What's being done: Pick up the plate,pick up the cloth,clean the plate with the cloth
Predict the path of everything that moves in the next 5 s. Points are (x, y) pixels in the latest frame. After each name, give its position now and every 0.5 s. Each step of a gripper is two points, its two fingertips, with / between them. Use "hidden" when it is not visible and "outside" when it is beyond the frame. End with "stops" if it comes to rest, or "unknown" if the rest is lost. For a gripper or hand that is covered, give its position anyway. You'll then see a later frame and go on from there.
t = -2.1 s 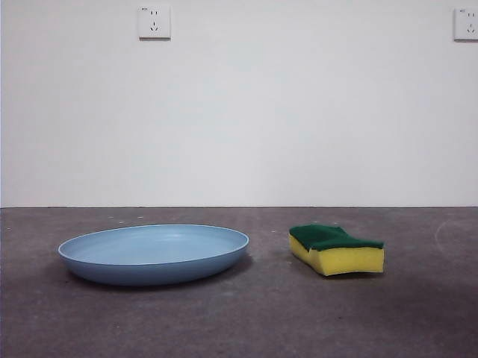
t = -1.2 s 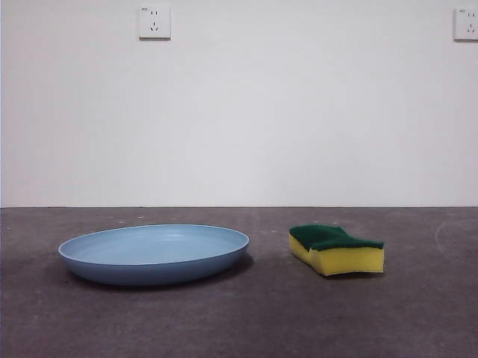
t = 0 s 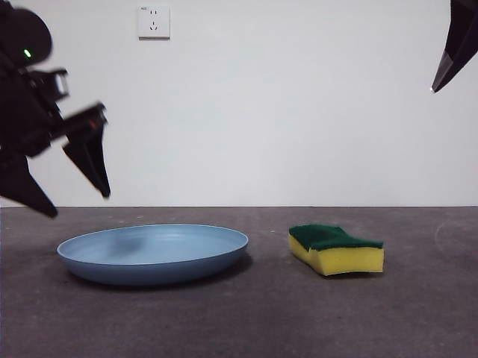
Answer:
blue plate: (153, 254) (153, 254) (158, 240) (139, 103) (119, 81) (112, 106) (158, 141) (240, 139) (252, 129) (244, 137) (240, 132)
yellow and green sponge: (336, 250) (336, 250) (336, 250) (336, 250) (335, 250) (332, 227) (293, 156) (233, 112) (245, 130) (298, 136) (311, 142)
left gripper: (107, 196)/(55, 215) (107, 249)/(66, 255) (93, 223)/(86, 225) (72, 87)/(63, 89) (48, 64)/(40, 66) (42, 83)/(34, 85) (86, 117)/(78, 118) (163, 119)/(156, 121) (175, 108)/(168, 111) (169, 115)/(162, 118) (166, 112)/(160, 115)
right gripper: (433, 91)/(477, 122) (433, 90)/(477, 121) (401, 69)/(458, 103) (323, 121)/(377, 141) (307, 227)/(363, 227) (309, 228)/(347, 220) (287, 157)/(302, 152) (231, 107)/(245, 106) (244, 128)/(259, 126) (291, 141)/(304, 134) (304, 144)/(316, 137)

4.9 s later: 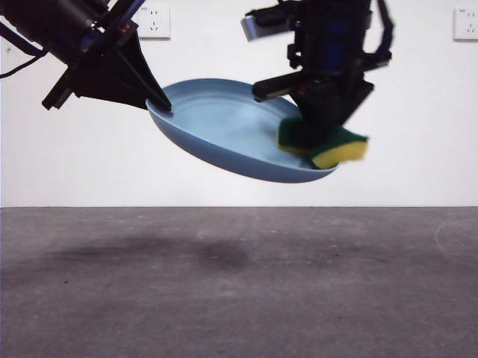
blue plate: (243, 131) (222, 142) (172, 242) (165, 252) stops
yellow and green sponge: (322, 142) (240, 134) (309, 35) (359, 9) (334, 205) (348, 248) stops
left gripper: (169, 110)/(162, 113) (148, 130)/(141, 132) (107, 223)/(99, 224) (141, 165)/(82, 167) (86, 0)/(63, 5) (71, 1)/(46, 17) (70, 29)/(46, 38) outside (70, 30)/(67, 32) (54, 90)/(50, 96) (33, 70)/(29, 76)
right gripper: (314, 145)/(326, 139) (240, 131)/(254, 127) (302, 35)/(317, 29) (346, 10)/(361, 4) (328, 205)/(342, 200) (319, 249)/(366, 238) (341, 136)/(375, 136) outside (417, 39)/(420, 44) (421, 79)/(425, 85) (421, 79)/(425, 85)

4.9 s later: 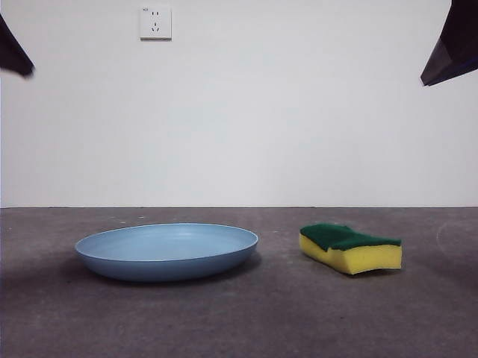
right gripper: (421, 79)/(425, 85) (421, 79)/(425, 85) (421, 79)/(425, 85) (436, 69)/(440, 75) (470, 47)/(473, 52) outside outside outside outside outside outside

